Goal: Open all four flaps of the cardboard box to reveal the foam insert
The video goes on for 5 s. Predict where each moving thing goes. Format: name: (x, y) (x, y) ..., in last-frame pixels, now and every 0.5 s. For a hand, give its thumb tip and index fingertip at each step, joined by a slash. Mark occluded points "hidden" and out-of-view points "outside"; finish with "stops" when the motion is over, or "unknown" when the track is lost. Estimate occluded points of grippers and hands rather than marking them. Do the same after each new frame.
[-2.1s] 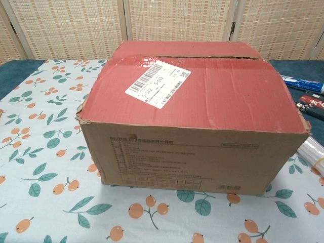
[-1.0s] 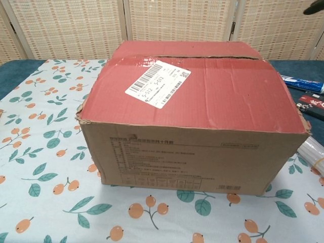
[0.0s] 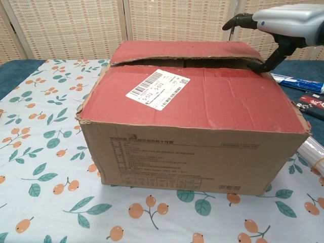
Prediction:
cardboard box with red flaps: (191, 118) (191, 111) (190, 105) (191, 113) (191, 118) (191, 118) (191, 118) (191, 118) (193, 109) (193, 103) (185, 113)
right robot hand: (248, 65)/(223, 28) (241, 33)/(220, 8) outside outside (274, 30)/(246, 8) (280, 25)/(251, 9) (278, 37)/(250, 23) (276, 51)/(246, 36) (285, 40)/(249, 24) outside (294, 46)/(299, 0)

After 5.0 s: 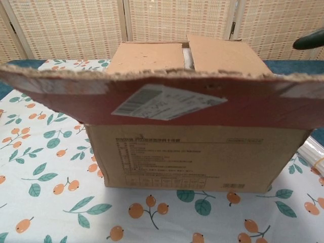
cardboard box with red flaps: (185, 113) (184, 111) (192, 128) (196, 146) (196, 146) (196, 146) (196, 146) (196, 146) (201, 145) (207, 141) (207, 141)
right robot hand: (294, 46)/(299, 0) (303, 35)/(309, 0) outside outside (276, 33)/(253, 36) (194, 57)/(196, 63) (172, 71)/(178, 76) (173, 70)/(183, 73) (197, 37)/(208, 40) outside outside

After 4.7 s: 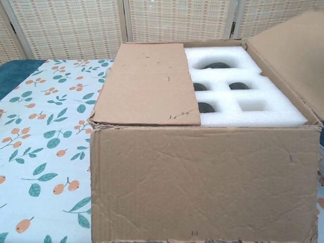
cardboard box with red flaps: (209, 139) (206, 142) (204, 145) (204, 145) (204, 145) (204, 145) (204, 145) (203, 145) (200, 145) (201, 143) (201, 141)
left robot hand: outside outside (0, 25)/(6, 61) (79, 25)/(105, 64) (151, 29)/(173, 62) (187, 38)/(202, 66) (190, 47)/(196, 74) (186, 48)/(189, 74) (182, 43)/(185, 67) (178, 23)/(183, 46) (162, 4)/(170, 18)

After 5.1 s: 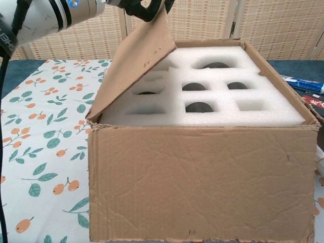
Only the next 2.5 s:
cardboard box with red flaps: (201, 141) (200, 141) (182, 134) (179, 134) (183, 138) (183, 138)

